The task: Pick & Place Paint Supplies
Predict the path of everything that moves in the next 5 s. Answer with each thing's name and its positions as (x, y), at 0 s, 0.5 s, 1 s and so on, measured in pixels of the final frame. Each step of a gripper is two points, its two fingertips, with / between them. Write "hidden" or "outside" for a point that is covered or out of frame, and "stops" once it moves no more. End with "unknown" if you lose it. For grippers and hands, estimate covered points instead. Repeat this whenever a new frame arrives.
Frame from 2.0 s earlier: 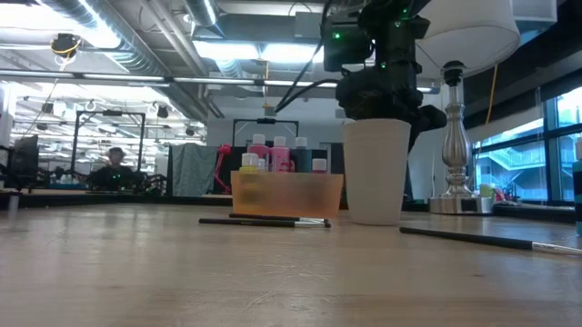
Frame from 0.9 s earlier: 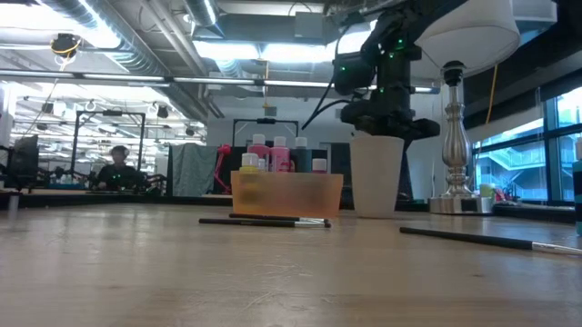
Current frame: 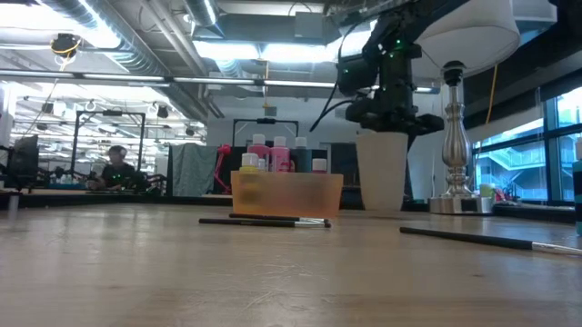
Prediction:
beige cup: (382, 171) (395, 167) (399, 167) (408, 154) (415, 166) (415, 170) (415, 173) stops
robot's right gripper: (396, 165)/(397, 165) (408, 160)/(409, 160) (411, 159)/(411, 159) (418, 148)/(419, 148) (425, 161)/(425, 161) (422, 163)/(423, 163) (428, 171)/(428, 171) (426, 171)/(428, 171) (421, 169)/(429, 170) (415, 156)/(428, 160) (406, 133)/(419, 138)

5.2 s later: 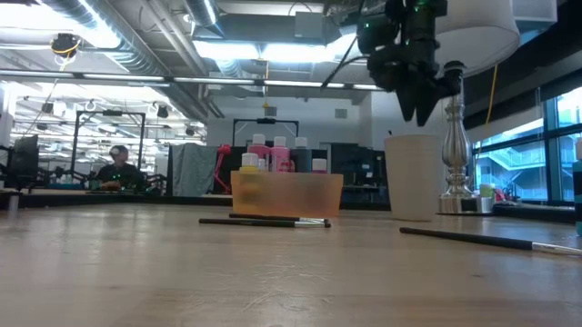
robot's right gripper: (407, 120)/(420, 125) (398, 26)/(408, 42) outside outside (550, 22)/(552, 38) outside outside outside outside outside outside

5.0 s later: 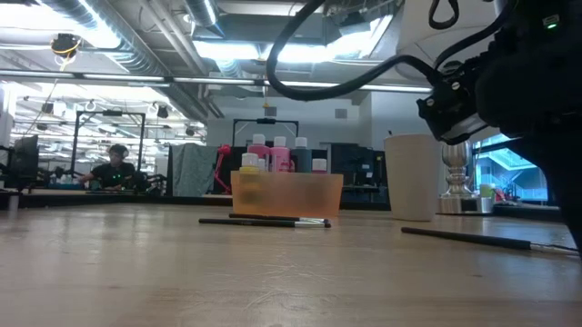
black paintbrush: (497, 242) (489, 240) (486, 240) (477, 227) (470, 134) (450, 33) (421, 4) (411, 3) (439, 34) (426, 60) (438, 85)
robot's right gripper: outside outside outside outside (573, 101)/(573, 101) outside outside outside outside (455, 16)/(455, 16) (471, 40)/(471, 40)

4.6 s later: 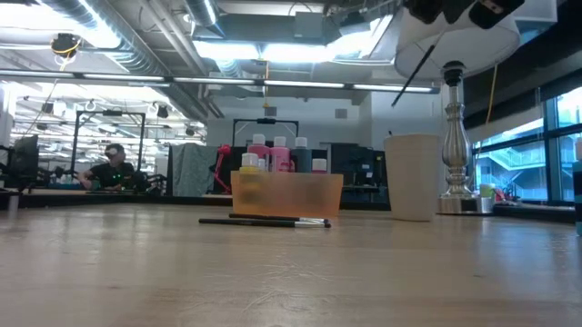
black paintbrush: (421, 64) (437, 87) (432, 97) (434, 116) (430, 135) (426, 145) (419, 150) (410, 157) (411, 164) (414, 173) (413, 173)
robot's right gripper: (454, 20)/(454, 20) (468, 44)/(468, 44) (460, 51)/(460, 51) (467, 70)/(467, 70) (457, 93)/(457, 93) (452, 101)/(452, 101) (442, 105)/(442, 105) (422, 110)/(423, 110) (417, 112)/(418, 113) (412, 110)/(426, 118) (404, 71)/(422, 85)

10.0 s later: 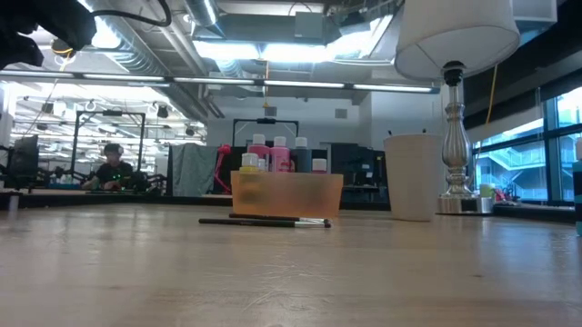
red paint bottle: hidden hidden hidden hidden hidden hidden hidden hidden hidden (47, 51) (171, 50)
robot's left gripper: outside outside outside outside outside outside outside outside outside (36, 28)/(28, 15) (157, 34)/(156, 26)

